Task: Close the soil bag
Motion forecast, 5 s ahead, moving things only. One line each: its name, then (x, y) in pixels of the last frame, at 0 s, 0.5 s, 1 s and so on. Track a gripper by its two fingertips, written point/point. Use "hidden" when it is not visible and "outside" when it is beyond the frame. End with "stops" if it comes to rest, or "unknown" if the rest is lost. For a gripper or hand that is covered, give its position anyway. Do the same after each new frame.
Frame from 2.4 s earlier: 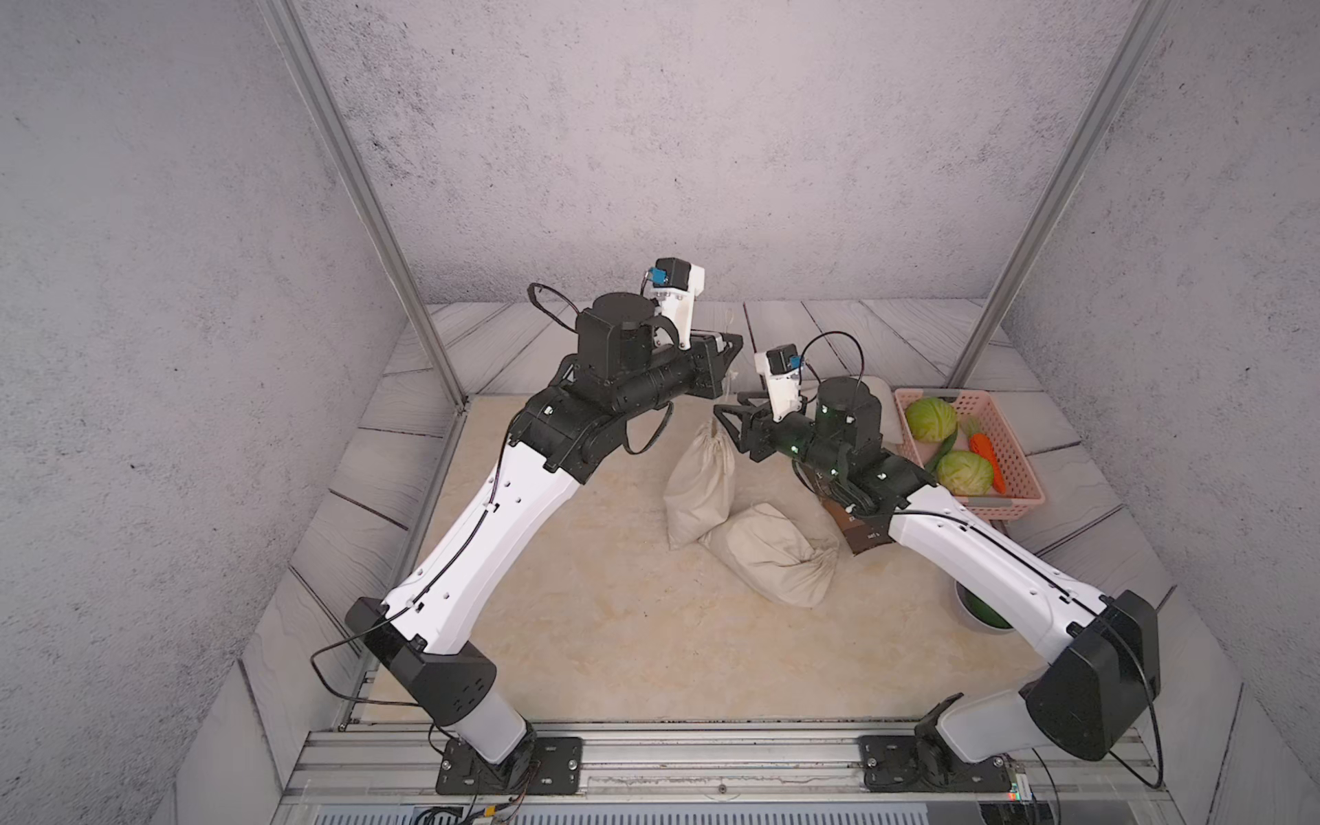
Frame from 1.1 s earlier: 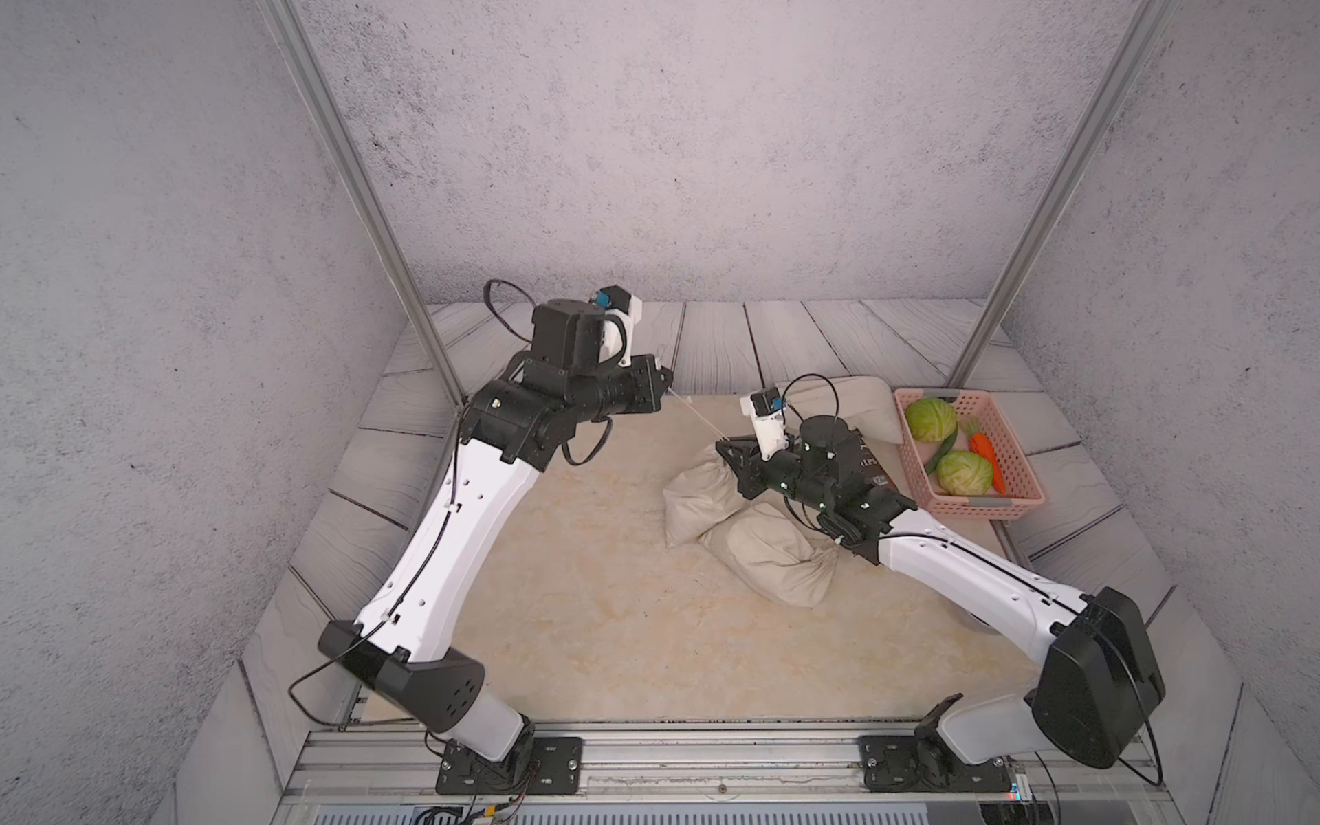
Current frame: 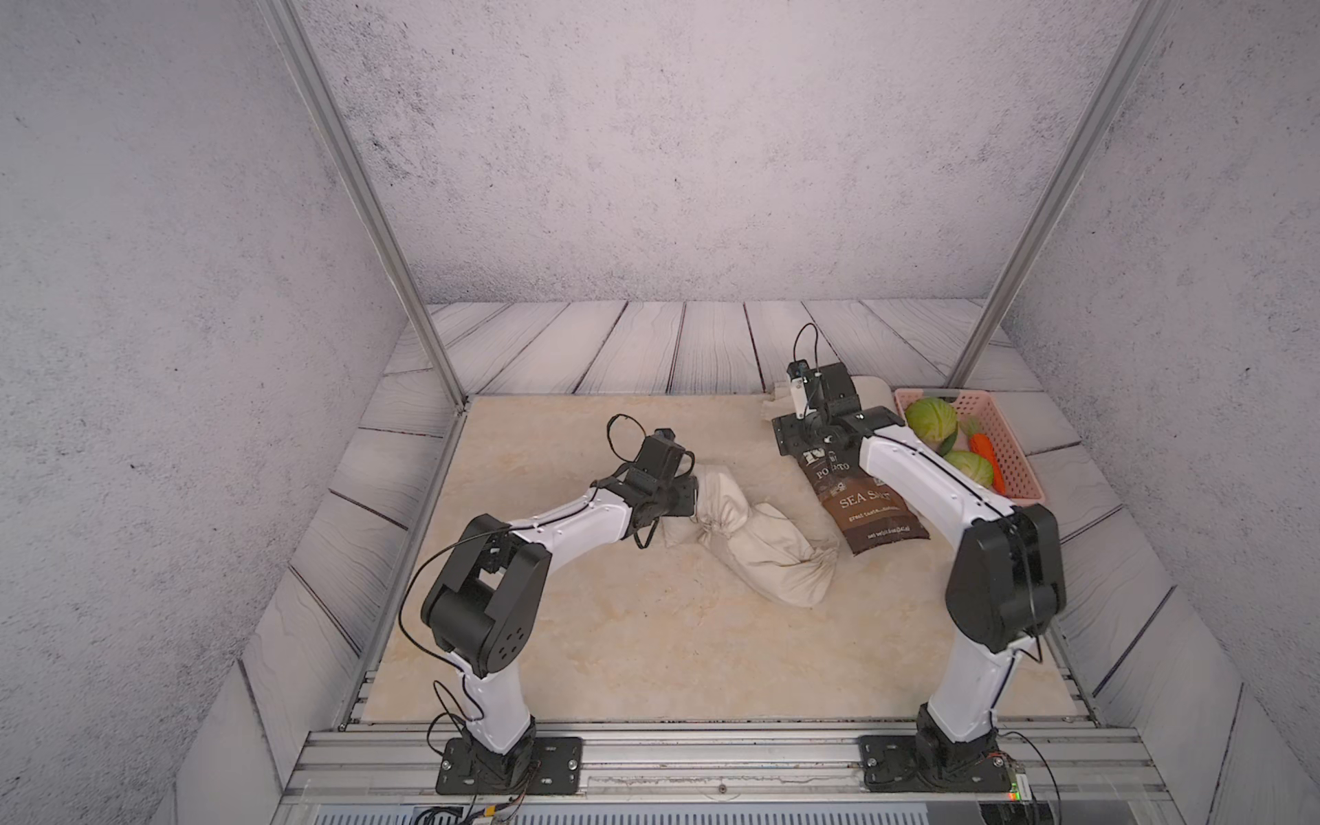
cream drawstring soil bag: (846, 408) (846, 408) (846, 408) (846, 408) (810, 388) (742, 421) (709, 443) (709, 445) (707, 448) (695, 465) (670, 507)
brown chip bag: (856, 491) (853, 493) (852, 493) (850, 493) (836, 499) (831, 505) stops
robot's left gripper: (669, 494)/(696, 494) (593, 449)/(644, 439) (593, 451)/(643, 442) (598, 449)/(648, 441) (596, 438)/(647, 430) (595, 429)/(648, 434) (644, 422)/(692, 439) (675, 418)/(698, 422) (692, 425)/(693, 425) (642, 403)/(643, 404) (612, 399)/(612, 399)
robot's right gripper: (779, 429)/(818, 420) (772, 422)/(813, 406) (783, 427)/(813, 414) (804, 424)/(805, 424) (806, 359)/(806, 359) (757, 409)/(757, 408) (749, 457)/(749, 457) (744, 459)/(744, 458) (745, 457)/(745, 457) (744, 445)/(745, 445) (693, 440)/(694, 440)

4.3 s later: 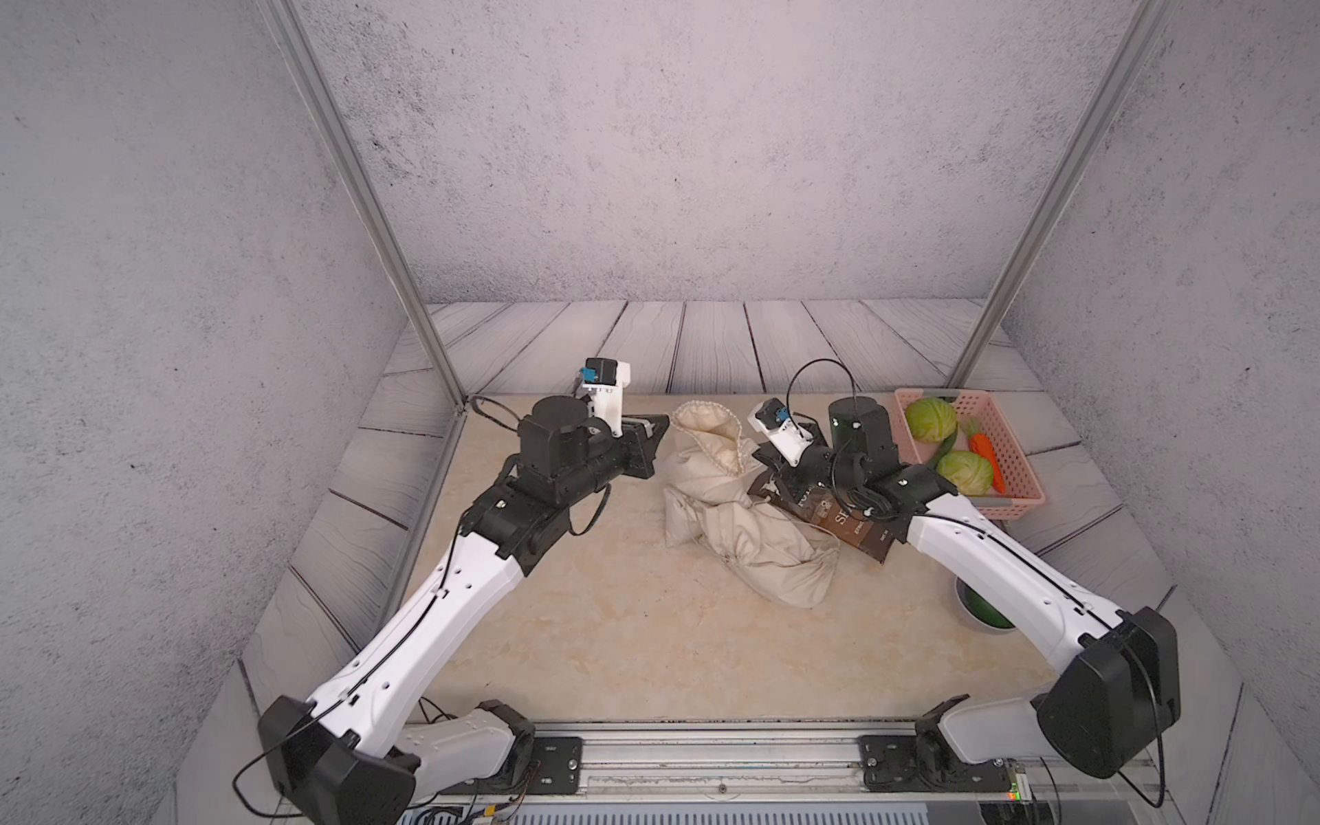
cream drawstring soil bag: (703, 452) (678, 493) (662, 511) (658, 520) (655, 527) (652, 529) (652, 532) (652, 536) (662, 544) stops
robot's left gripper: (666, 421)/(667, 421) (606, 381)/(607, 381) (644, 422)/(645, 423) (649, 414)/(649, 414) (640, 407)/(641, 407) (562, 396)/(563, 396) (550, 383)/(551, 383) (645, 378)/(646, 378) (678, 368)/(678, 368) (686, 368)/(686, 368) (628, 418)/(672, 436)
robot's right gripper: (751, 452)/(751, 451) (709, 423)/(709, 422) (697, 467)/(713, 446) (661, 456)/(676, 426) (631, 439)/(638, 428) (642, 442)/(645, 439) (625, 432)/(627, 430) (658, 467)/(678, 445) (659, 428)/(679, 399) (654, 432)/(661, 422) (692, 417)/(692, 417)

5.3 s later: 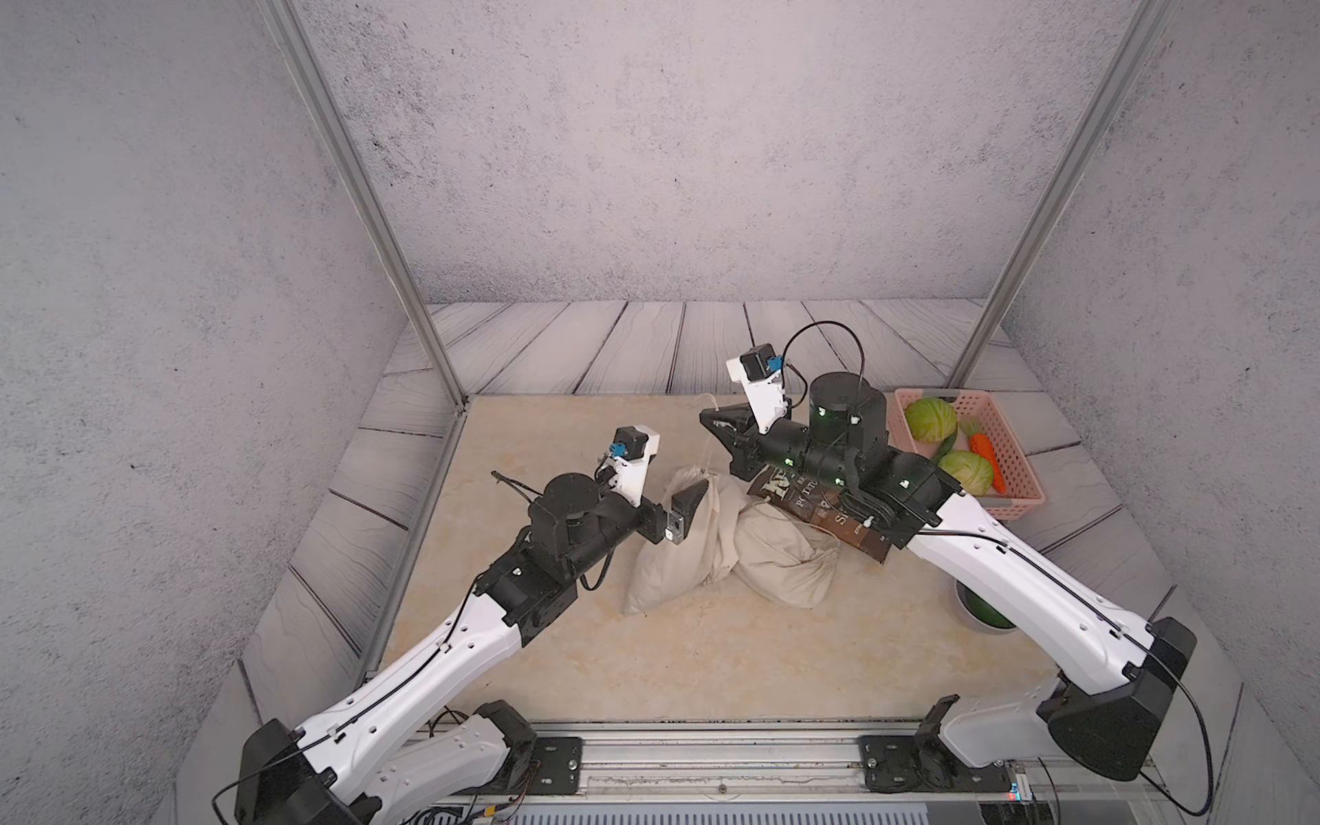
robot's left gripper: (654, 453)/(705, 483) (684, 437)/(714, 459) (709, 451)/(713, 454) (731, 440)/(742, 446) (695, 477)/(697, 477) (613, 503)/(644, 509) (678, 483)/(723, 518) (726, 456)/(748, 484) (745, 461)/(751, 469) (746, 471)/(747, 473) (758, 468)/(762, 474)
robot's right gripper: (700, 415)/(701, 415) (703, 415)/(703, 414) (703, 412)/(703, 412) (755, 391)/(755, 391) (784, 381)/(785, 380) (729, 392)/(730, 392) (751, 408)/(752, 408) (759, 412)/(760, 412) (760, 413)/(760, 413) (780, 435)/(781, 435) (814, 439)/(814, 439)

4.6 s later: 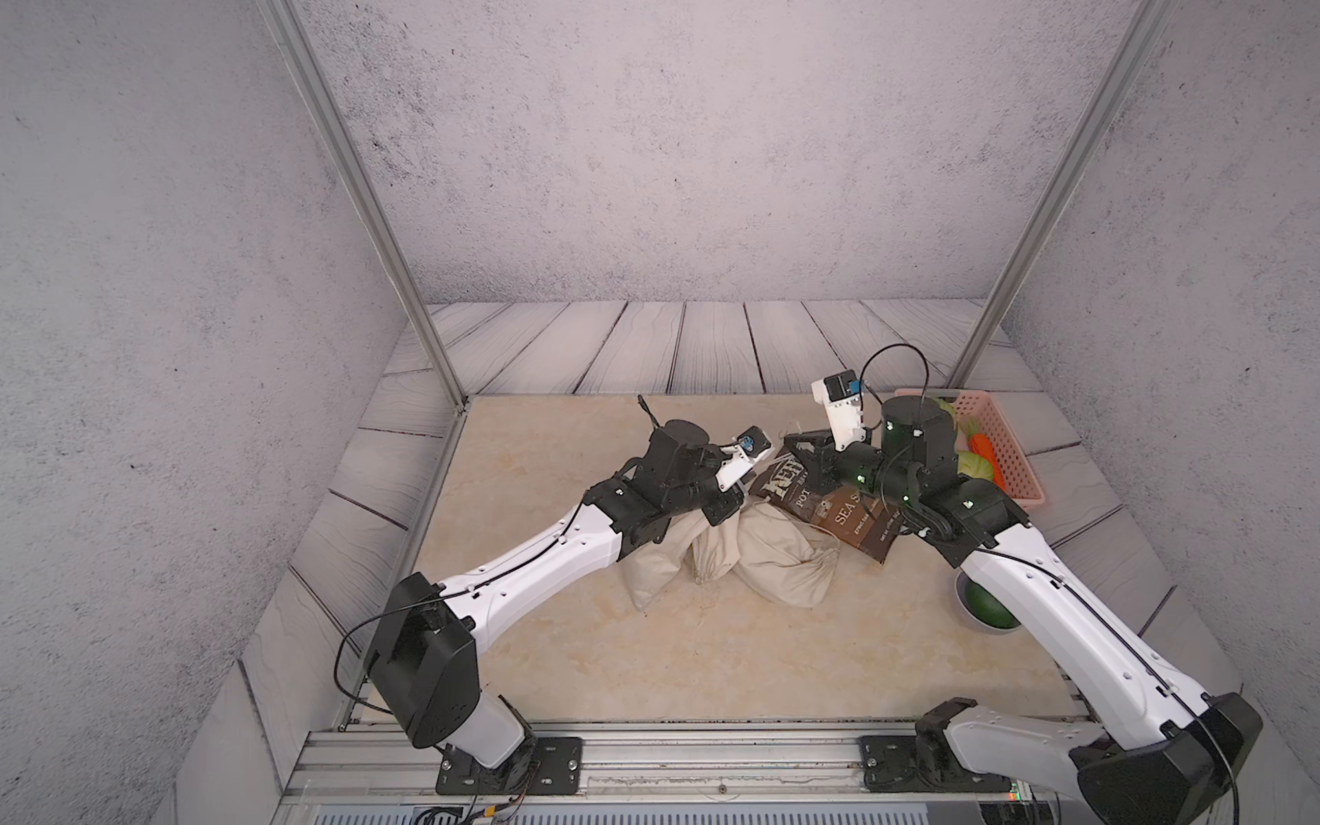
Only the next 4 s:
robot's left gripper: (747, 474)/(749, 478) (761, 465)/(764, 471) (763, 463)/(768, 472) (754, 472)/(761, 482) (677, 485)/(708, 521) (570, 446)/(625, 448) (473, 515)/(526, 499) (499, 502)/(553, 498) (497, 502)/(547, 498)
robot's right gripper: (788, 438)/(788, 438) (818, 438)/(819, 438) (833, 440)/(833, 440) (834, 451)/(835, 451) (842, 473)/(842, 473) (851, 498)/(890, 508) (884, 519)/(937, 531) (863, 490)/(913, 495) (860, 497)/(911, 501)

